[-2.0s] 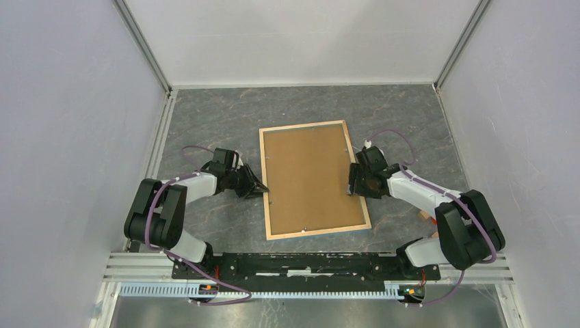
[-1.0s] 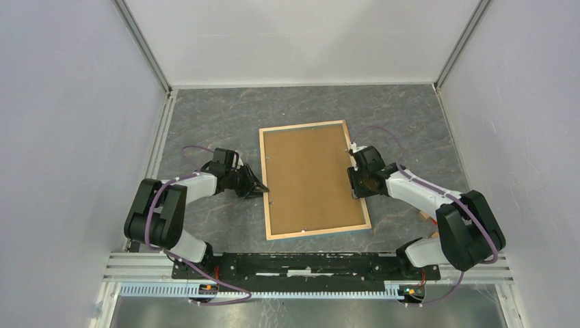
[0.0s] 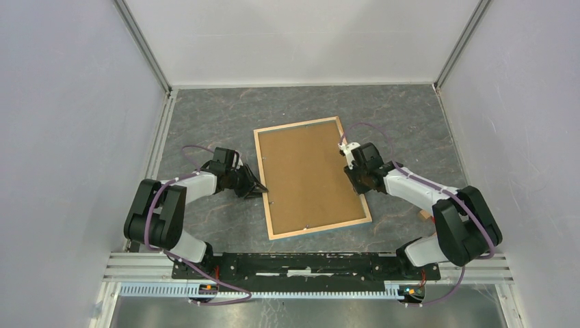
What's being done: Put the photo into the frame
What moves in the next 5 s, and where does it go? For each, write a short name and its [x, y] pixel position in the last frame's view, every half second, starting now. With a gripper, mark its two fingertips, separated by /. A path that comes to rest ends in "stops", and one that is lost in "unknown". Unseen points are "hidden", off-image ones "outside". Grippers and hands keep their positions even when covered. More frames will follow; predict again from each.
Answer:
blue wooden picture frame with balloon photo: [307, 175] [306, 175] [300, 175] [293, 181] [293, 181] [293, 181] [293, 181] [289, 185] [283, 197] [285, 194] [294, 186]
robot's left gripper: [263, 194]/[267, 191] [262, 195]/[265, 192] [267, 207]/[270, 205] [288, 228]/[304, 224] [241, 170]/[262, 162] [245, 183]/[266, 176] [260, 197]/[280, 194] [270, 208]/[290, 209] [280, 218]/[299, 223] [285, 217]/[304, 223] [297, 221]/[316, 231]
robot's right gripper: [355, 188]/[359, 186] [347, 189]/[364, 183] [330, 165]/[345, 161] [306, 144]/[321, 138] [344, 191]/[361, 185] [340, 203]/[355, 197] [341, 212]/[353, 207] [345, 209]/[349, 208] [343, 204]/[352, 201] [345, 206]/[349, 205] [350, 204]/[351, 204]

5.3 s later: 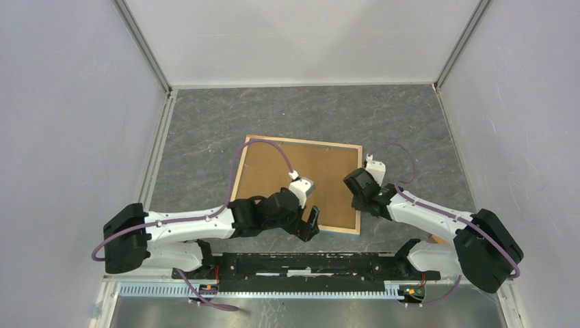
blue wooden picture frame with balloon photo: [299, 181] [303, 176] [303, 175] [302, 173] [301, 170] [285, 133] [269, 123] [252, 138] [235, 153] [217, 168] [215, 177]
robot's left gripper: [298, 216]/[318, 230] [320, 221]/[329, 249] [322, 216]/[326, 241] [325, 205]/[325, 219] [328, 202]/[328, 205] [321, 160]/[325, 165] [239, 108]/[244, 107] [194, 161]/[196, 156] [184, 183]/[186, 175] [171, 201]/[171, 193] [162, 232]/[161, 205]
robot's right gripper: [359, 202]/[360, 202] [361, 199]/[362, 199] [361, 197]/[362, 197] [361, 197]/[362, 197] [361, 188]/[363, 189] [380, 117]/[413, 118] [381, 130]/[414, 131] [360, 146]/[388, 142] stops

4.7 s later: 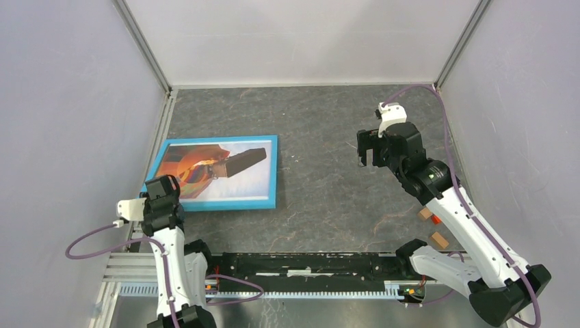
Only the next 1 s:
robot's left gripper: [167, 214]/[166, 197] [154, 213]/[156, 184] [213, 131]/[227, 122]
robot's right gripper: [360, 149]/[388, 144] [362, 151]/[390, 144] [380, 144]/[412, 135]

